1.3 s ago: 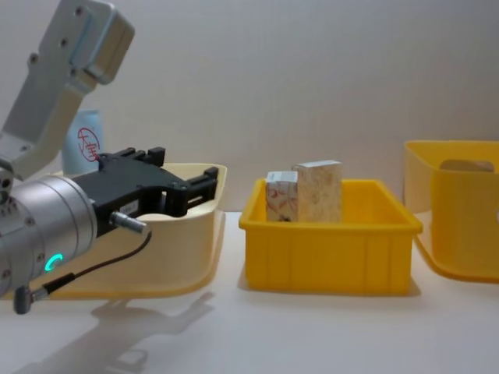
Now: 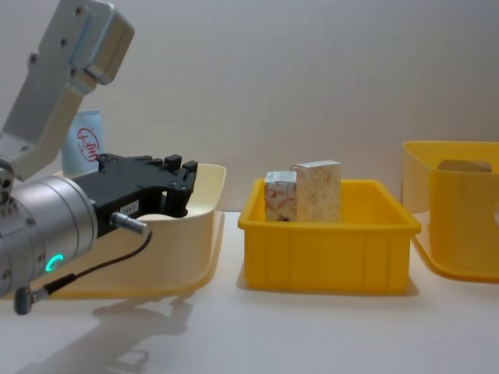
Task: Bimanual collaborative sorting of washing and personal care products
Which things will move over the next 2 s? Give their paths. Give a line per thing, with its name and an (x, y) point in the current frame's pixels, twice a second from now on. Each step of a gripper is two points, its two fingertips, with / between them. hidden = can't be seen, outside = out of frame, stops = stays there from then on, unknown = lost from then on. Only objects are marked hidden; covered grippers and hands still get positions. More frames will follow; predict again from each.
left gripper: (177, 159)/(193, 165) (164, 153)/(209, 171) (156, 150)/(218, 174) (152, 150)/(221, 175) (152, 150)/(221, 175)
right gripper: outside outside outside (459, 158)/(497, 141) (432, 171)/(497, 151)

